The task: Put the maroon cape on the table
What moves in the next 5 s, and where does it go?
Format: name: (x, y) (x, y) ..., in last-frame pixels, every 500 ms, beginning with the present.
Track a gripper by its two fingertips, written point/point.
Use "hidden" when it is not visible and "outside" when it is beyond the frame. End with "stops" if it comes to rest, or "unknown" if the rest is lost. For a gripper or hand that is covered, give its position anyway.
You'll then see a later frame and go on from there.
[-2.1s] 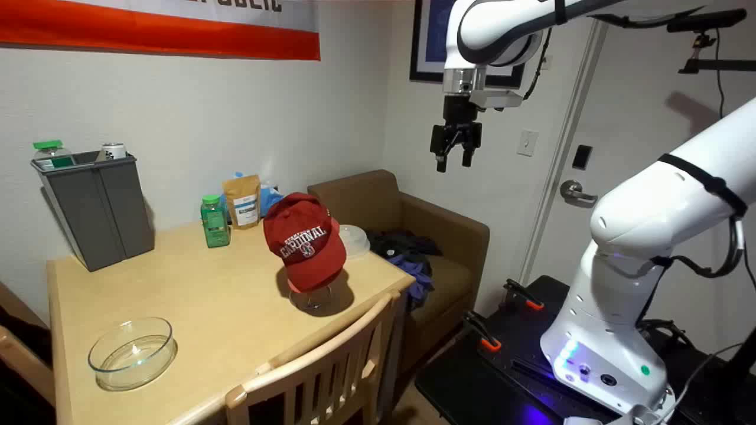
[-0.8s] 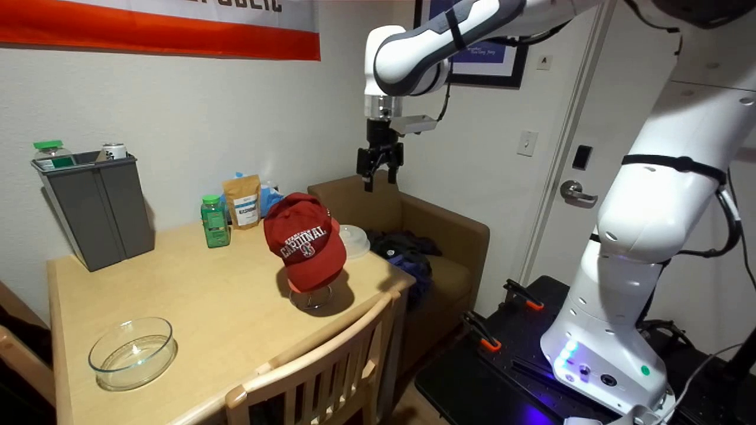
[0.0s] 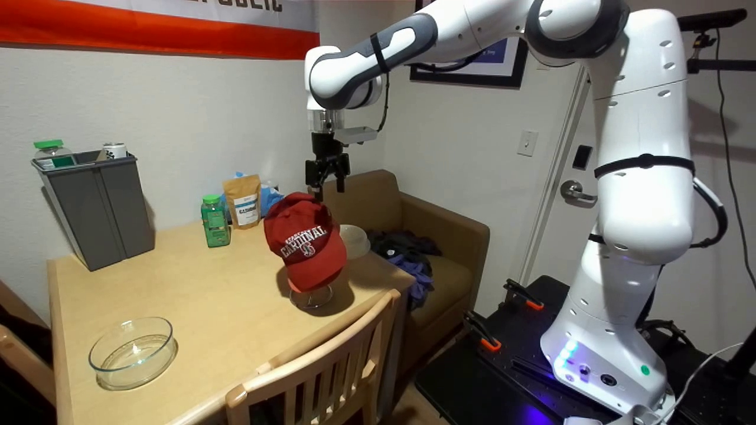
maroon baseball cap: (305, 241) (305, 241) (305, 241) (305, 241) (305, 241) (306, 241) (306, 241) (306, 241) (308, 236) (311, 229) (314, 214)
gripper: (340, 192)/(320, 200) (331, 199)/(313, 207) (326, 201)/(313, 207) (327, 198)/(314, 203) (325, 201)/(320, 203) (324, 201)/(322, 202) (331, 199)/(318, 204) (330, 203)/(322, 206) (327, 204)/(327, 204) (323, 193)/(323, 193) (322, 174)/(321, 174)

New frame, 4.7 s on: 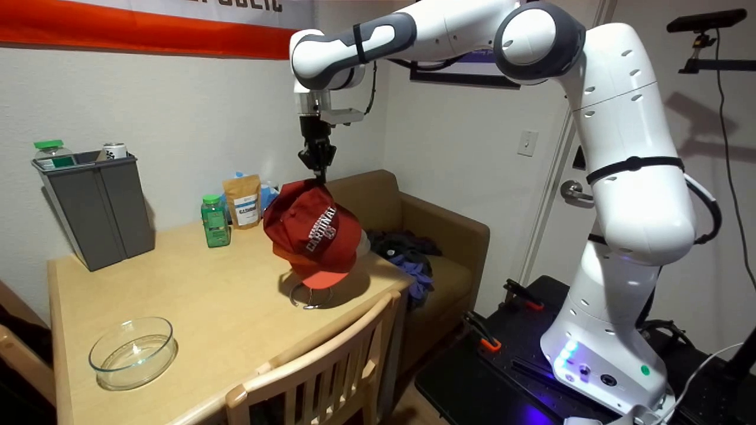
maroon baseball cap: (312, 226) (316, 203) (324, 174) (341, 185) (359, 196) (376, 208) (380, 231) (386, 246) stops
gripper: (321, 184)/(321, 184) (323, 164)/(323, 164) (334, 134)/(334, 135) (361, 125)/(361, 125) (377, 143)/(376, 143) (378, 172)/(378, 172) (383, 197)/(383, 197) (388, 216)/(388, 216) stops

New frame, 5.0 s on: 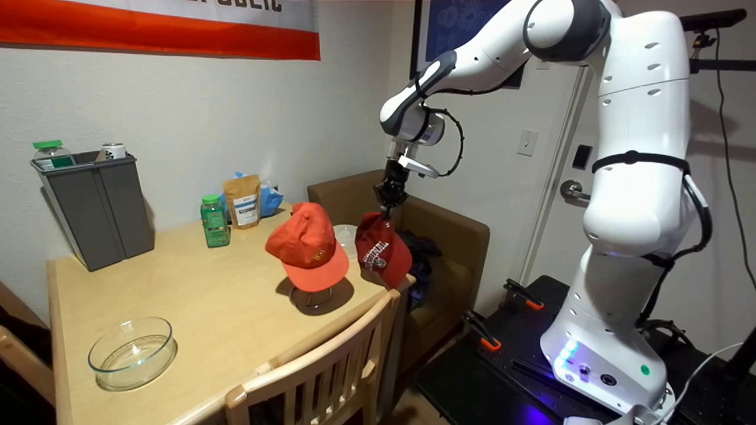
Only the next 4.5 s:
maroon baseball cap: (383, 249) (383, 250) (389, 257) (390, 261) (390, 261) (392, 262) (393, 263) (384, 271) (378, 278) (379, 284)
gripper: (385, 219)/(385, 219) (385, 218)/(385, 218) (390, 229)/(389, 229) (391, 233)/(391, 233) (391, 233)/(390, 233) (395, 233)/(388, 231) (396, 234)/(379, 231) (394, 233)/(378, 230) (393, 227)/(372, 223) (389, 215)/(367, 211)

